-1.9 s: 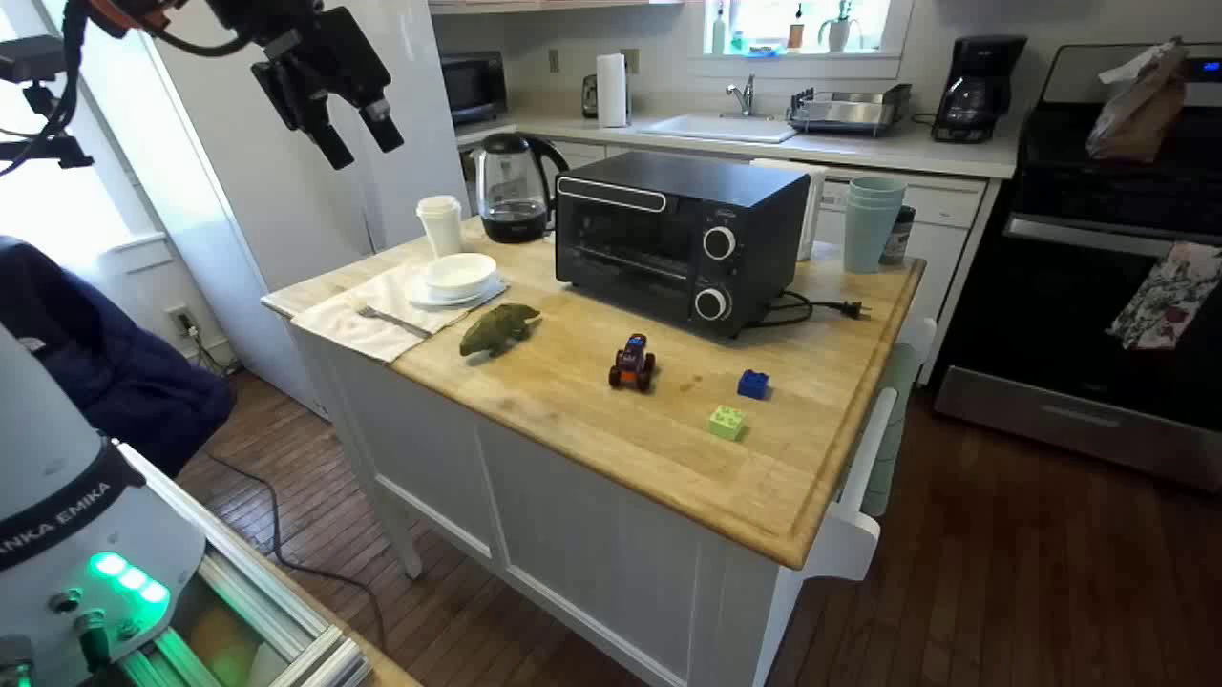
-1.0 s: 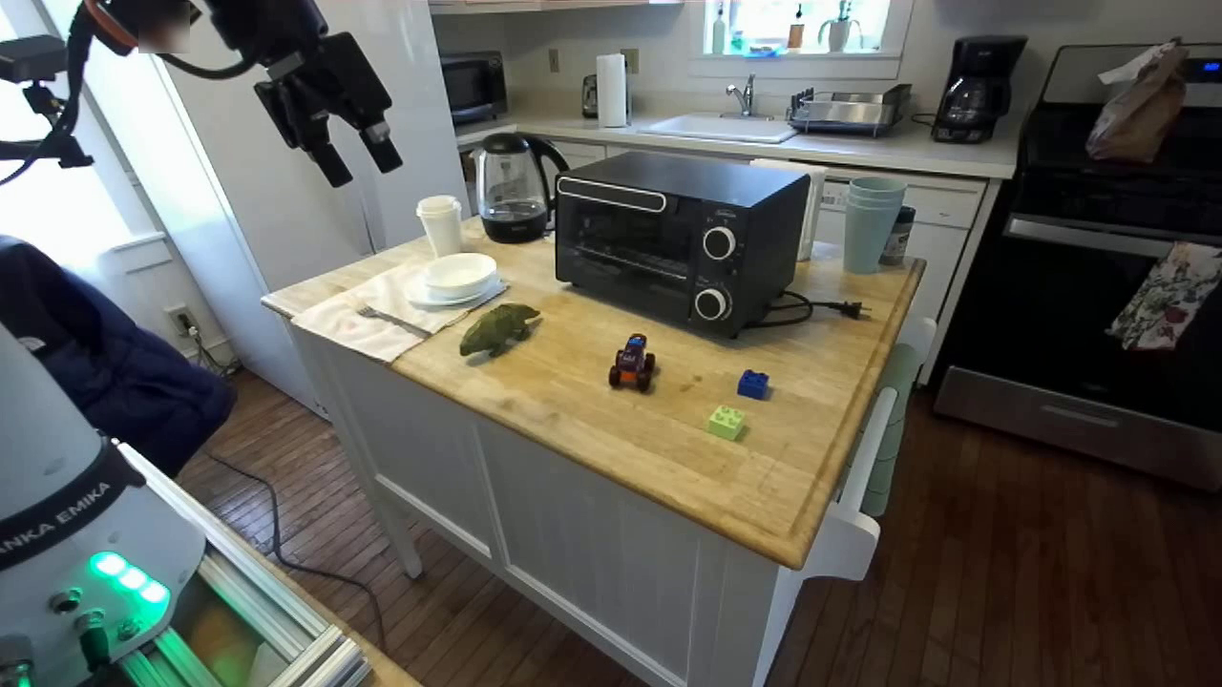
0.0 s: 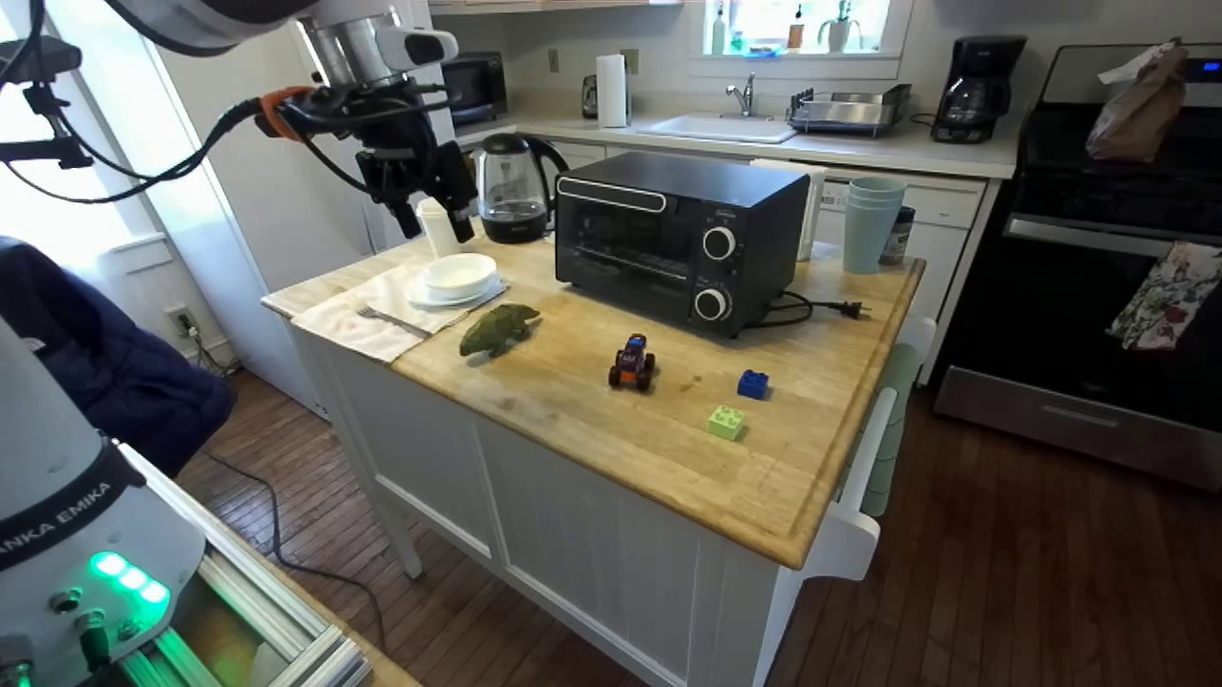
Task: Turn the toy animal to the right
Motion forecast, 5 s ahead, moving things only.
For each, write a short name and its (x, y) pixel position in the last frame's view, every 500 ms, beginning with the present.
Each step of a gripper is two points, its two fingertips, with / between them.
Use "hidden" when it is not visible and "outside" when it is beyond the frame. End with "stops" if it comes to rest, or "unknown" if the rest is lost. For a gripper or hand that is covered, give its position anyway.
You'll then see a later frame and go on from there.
gripper: (467, 238)/(419, 235) (485, 264)/(438, 256) (500, 285)/(454, 274) (514, 299)/(472, 281) (518, 302)/(478, 283) (513, 313)/(473, 293) (508, 326)/(469, 306) (509, 332)/(470, 312) (506, 332)/(478, 318) stops

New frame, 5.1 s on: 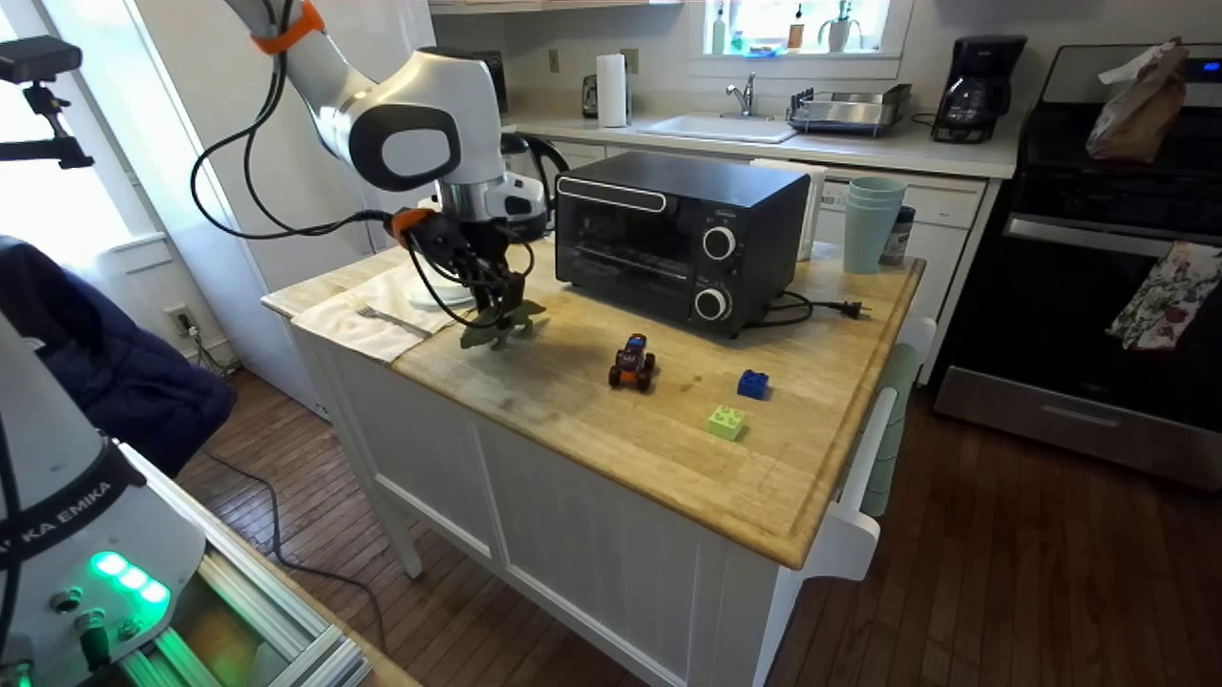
green toy dinosaur: (500, 322) (514, 307) (523, 300) (529, 306) (535, 324) (538, 335) (540, 346) stops
gripper: (505, 326)/(487, 315) (513, 310)/(501, 296) (520, 306)/(515, 288) (518, 311)/(520, 291) (520, 330)/(528, 311) (523, 346)/(534, 327) (521, 346)/(533, 328) (519, 346)/(532, 328) (519, 349)/(535, 331) (512, 350)/(541, 321) (518, 343)/(542, 310)

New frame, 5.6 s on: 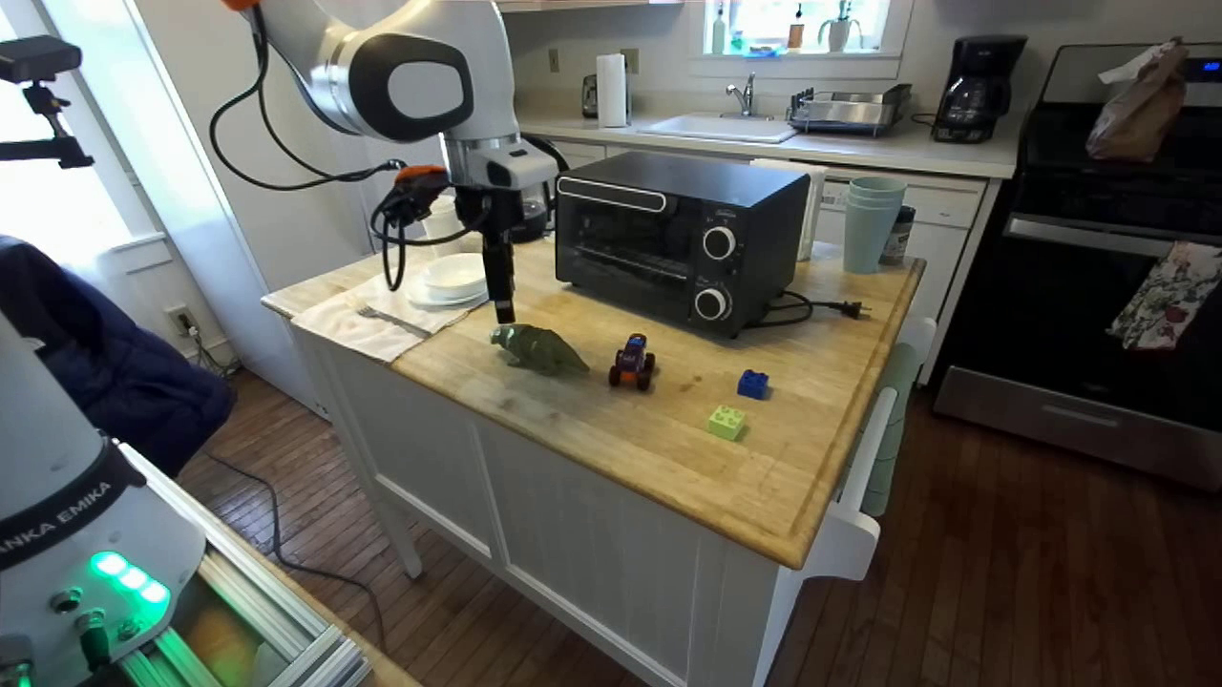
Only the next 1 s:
gripper: (508, 320)/(508, 292) (513, 304)/(490, 281) (510, 296)/(478, 276)

